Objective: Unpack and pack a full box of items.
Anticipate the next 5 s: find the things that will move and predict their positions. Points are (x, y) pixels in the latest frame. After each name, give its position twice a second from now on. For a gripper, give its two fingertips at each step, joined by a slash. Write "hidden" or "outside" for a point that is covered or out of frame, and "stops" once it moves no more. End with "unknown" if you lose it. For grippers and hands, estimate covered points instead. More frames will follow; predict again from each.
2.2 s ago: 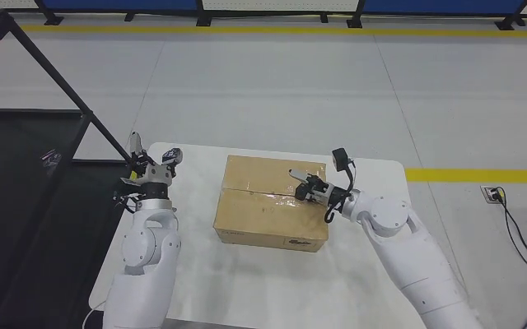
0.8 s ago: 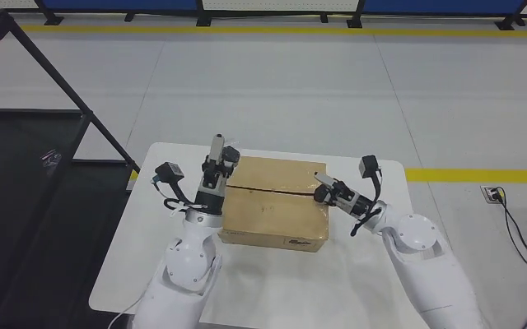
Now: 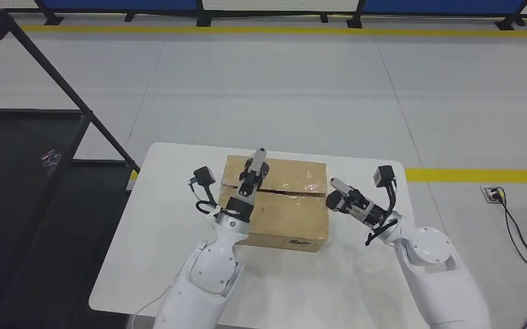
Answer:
clear tape strip: (260, 168) (265, 170) (273, 178) (275, 185) (275, 188) stops
robot's left gripper: (258, 162)/(261, 151) (270, 168)/(279, 157) (281, 171)/(293, 160) (289, 176)/(306, 167) (298, 179)/(317, 171) (304, 177)/(322, 168) (302, 170)/(307, 153) (232, 145)/(193, 129) (201, 199)/(172, 169) (245, 206)/(242, 170) (249, 200)/(251, 163)
robot's right gripper: (333, 179)/(329, 197) (339, 182)/(334, 200) (344, 184)/(337, 201) (346, 183)/(339, 201) (348, 184)/(340, 201) (354, 184)/(344, 201) (360, 184)/(349, 200) (365, 185)/(353, 201) (363, 183)/(354, 199) (374, 188)/(358, 201) (378, 185)/(359, 199)

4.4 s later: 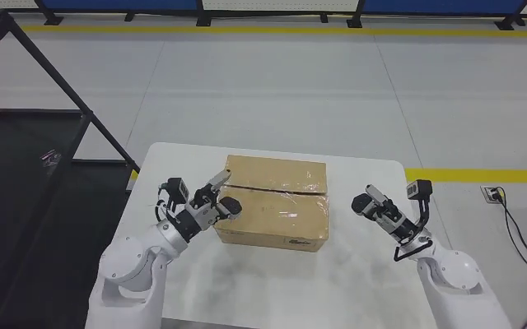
robot's left gripper: (236, 205)/(226, 170) (246, 204)/(247, 168) (268, 197)/(282, 163) (284, 197)/(300, 165) (299, 190)/(315, 155) (313, 186)/(328, 149) (318, 168)/(329, 130) (226, 155)/(207, 121) (183, 178)/(154, 153) (174, 190)/(139, 168) (192, 192)/(163, 168)
robot's right gripper: (370, 186)/(355, 199) (376, 189)/(359, 202) (389, 185)/(366, 199) (392, 185)/(368, 199) (395, 186)/(370, 200) (398, 189)/(373, 202) (402, 185)/(372, 195) (316, 176)/(313, 193) (263, 167)/(276, 188) (232, 178)/(236, 180) (226, 181)/(227, 182)

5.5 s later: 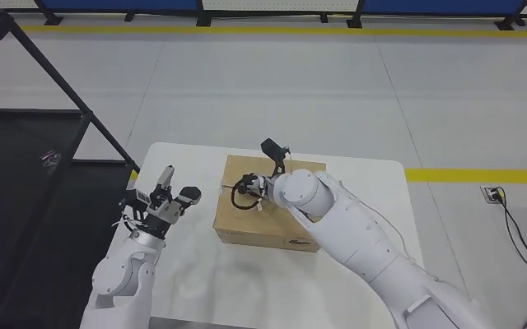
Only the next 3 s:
robot's left gripper: (197, 191)/(168, 167) (203, 188)/(177, 163) (209, 185)/(186, 158) (211, 183)/(188, 156) (214, 179)/(193, 151) (212, 177)/(190, 150) (200, 174)/(171, 149)
robot's right gripper: (238, 181)/(238, 182) (264, 185)/(265, 185) (288, 186)/(288, 186) (311, 186)/(311, 186) (326, 190)/(326, 190) (329, 194)/(329, 194) (347, 181)/(347, 181)

